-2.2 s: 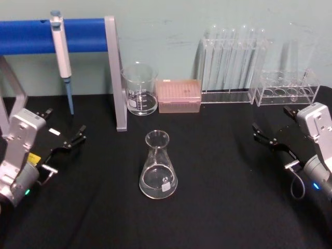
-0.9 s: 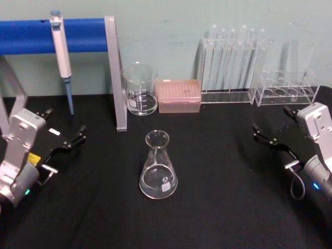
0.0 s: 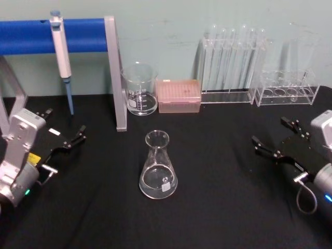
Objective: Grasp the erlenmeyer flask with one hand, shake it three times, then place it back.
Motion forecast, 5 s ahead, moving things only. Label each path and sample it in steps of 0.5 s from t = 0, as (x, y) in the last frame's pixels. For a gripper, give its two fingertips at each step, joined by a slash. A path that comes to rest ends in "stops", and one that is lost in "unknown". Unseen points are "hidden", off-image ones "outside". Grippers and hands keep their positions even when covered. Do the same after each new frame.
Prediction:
robot's right gripper: (257, 140)/(285, 122) (243, 156)/(269, 134) (215, 161)/(236, 136) (194, 166)/(213, 138) (178, 170)/(194, 141) (168, 165)/(184, 137) (157, 163)/(172, 136) (151, 160)/(165, 133) (148, 159)/(163, 132) stops

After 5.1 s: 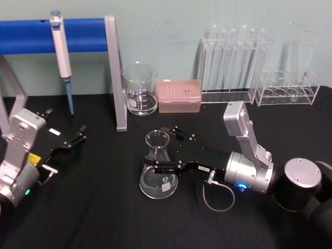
glass erlenmeyer flask: (158, 167) (158, 167) (159, 166) (158, 166) (153, 153) (152, 142) (152, 140) (151, 140) (159, 138) (204, 126) (233, 117)
robot's right gripper: (148, 159)/(164, 132) (150, 154)/(160, 136) (152, 151)/(159, 139) (152, 151)/(159, 139) (147, 136)/(154, 123) (148, 124)/(155, 110) (149, 123)/(156, 109) (136, 132)/(143, 118) (154, 120)/(163, 106) (216, 100)/(229, 90) (237, 99)/(251, 90)

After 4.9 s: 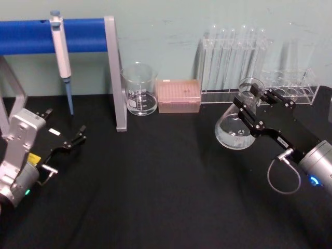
glass erlenmeyer flask: (240, 116) (206, 123) (154, 143) (156, 141) (205, 125) (226, 118) (189, 124) (154, 134) (145, 139) (145, 144) (146, 152)
robot's right gripper: (240, 99)/(254, 90) (202, 107)/(214, 97) (149, 127)/(160, 114) (155, 122)/(166, 110) (211, 102)/(226, 94) (235, 98)/(250, 91) (182, 106)/(195, 97) (145, 118)/(156, 107) (139, 121)/(150, 110) (138, 126)/(148, 114) (140, 136)/(149, 123)

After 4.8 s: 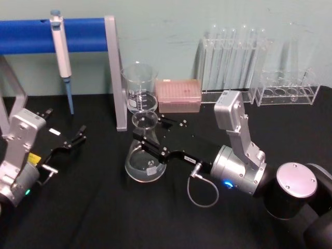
glass erlenmeyer flask: (145, 149) (148, 156) (151, 161) (151, 164) (151, 168) stops
robot's right gripper: (138, 132)/(148, 120) (141, 140)/(151, 128) (144, 145)/(153, 133) (144, 148)/(153, 137) (144, 152)/(153, 140) (144, 154)/(153, 142) (145, 153)/(154, 142) (145, 153)/(154, 142) (145, 154)/(154, 142) (142, 159)/(158, 138) (140, 161)/(160, 136)

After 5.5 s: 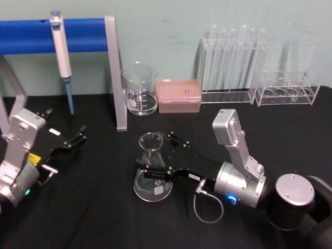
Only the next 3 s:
robot's right gripper: (140, 162)/(159, 136) (146, 165)/(166, 140) (162, 173)/(182, 149) (191, 157)/(214, 138) (209, 141)/(235, 126) (215, 135)/(243, 122) (212, 136)/(239, 124)

